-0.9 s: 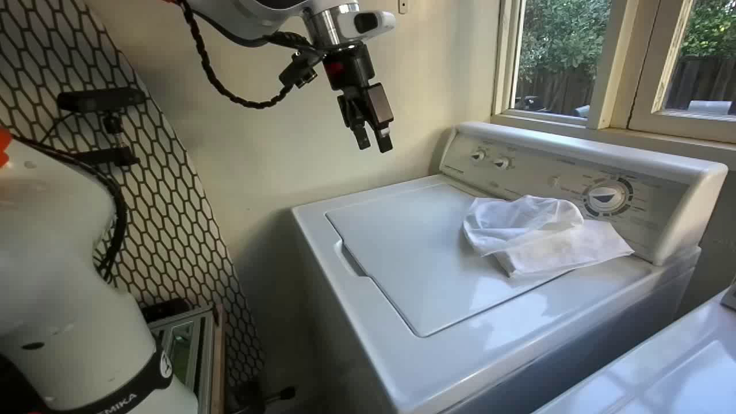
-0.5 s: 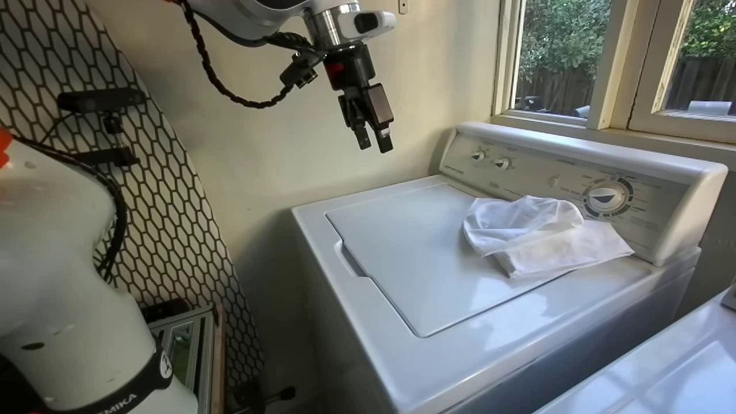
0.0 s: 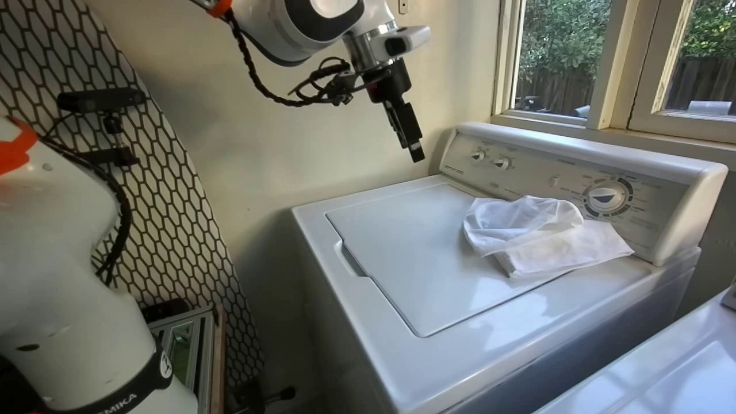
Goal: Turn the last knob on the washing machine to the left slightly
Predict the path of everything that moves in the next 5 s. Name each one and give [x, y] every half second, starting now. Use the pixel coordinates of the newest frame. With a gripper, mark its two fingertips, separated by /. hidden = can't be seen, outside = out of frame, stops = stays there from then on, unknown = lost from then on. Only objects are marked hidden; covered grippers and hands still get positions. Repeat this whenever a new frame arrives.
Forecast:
gripper: [420, 160]/[408, 148] [473, 180]/[471, 160] [517, 182]/[526, 156] [527, 181]/[537, 154] [561, 194]/[566, 161] [570, 198]/[574, 164] [583, 197]/[587, 163] [597, 207]/[600, 176] [606, 202]/[608, 181] stops

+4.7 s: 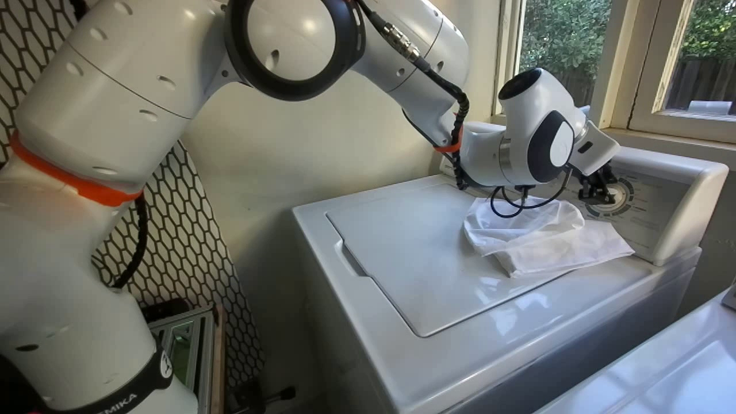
gripper: [610, 201]/[611, 183] [610, 200]/[611, 185] [610, 200]/[612, 185] [610, 199]/[608, 185] [611, 198]/[603, 185] [612, 198]/[600, 187] [613, 198]/[597, 189] [612, 194]/[584, 180] [627, 171]/[593, 156] [605, 167]/[580, 154] [574, 163]/[559, 147]

